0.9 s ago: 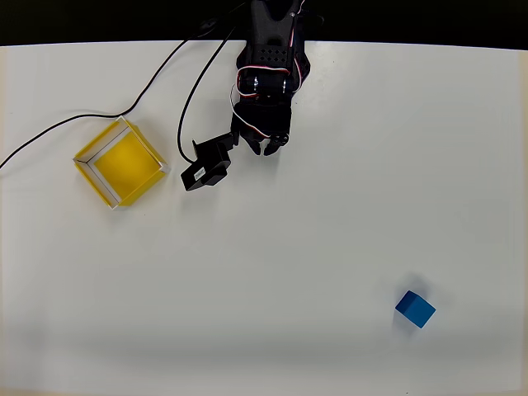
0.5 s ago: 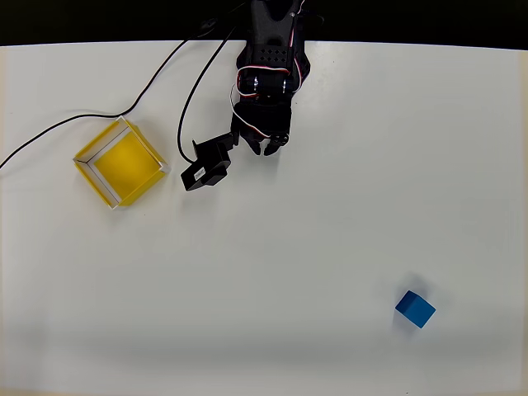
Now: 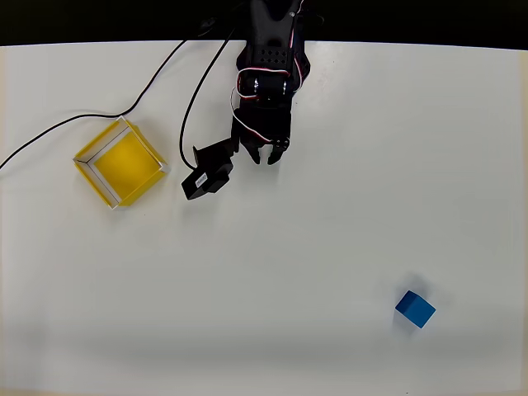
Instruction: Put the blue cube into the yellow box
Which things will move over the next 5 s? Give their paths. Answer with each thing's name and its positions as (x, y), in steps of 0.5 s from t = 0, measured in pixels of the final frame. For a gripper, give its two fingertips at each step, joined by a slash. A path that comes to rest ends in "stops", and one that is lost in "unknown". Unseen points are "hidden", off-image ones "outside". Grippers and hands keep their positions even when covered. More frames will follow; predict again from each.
blue cube: (415, 309) (415, 309) (415, 309) (415, 309) (415, 309) (415, 309) (414, 310) (409, 315) (402, 318) (361, 315) (275, 298)
black robot gripper: (258, 164)/(269, 164) (306, 222)/(340, 206) (351, 274)/(400, 245) (380, 308)/(430, 271) (389, 327)/(437, 290) (400, 327)/(442, 291) (398, 329)/(432, 303) (400, 327)/(424, 310) (392, 330)/(416, 311) (348, 325)/(377, 311) (257, 304)/(293, 302)

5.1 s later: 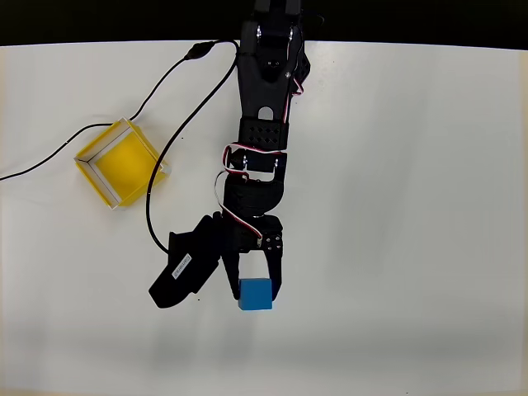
blue cube: (256, 294) (141, 228) (132, 207) (123, 186) (118, 166) (128, 149) stops
black robot gripper: (237, 299)/(274, 299) (125, 223)/(153, 243) (118, 200)/(143, 222) (111, 178)/(133, 201) (106, 159)/(125, 185) (107, 156)/(130, 185) (169, 170)/(185, 187) (231, 184)/(241, 190) (267, 187)/(273, 186) (264, 173)/(270, 172) (261, 158)/(267, 158)

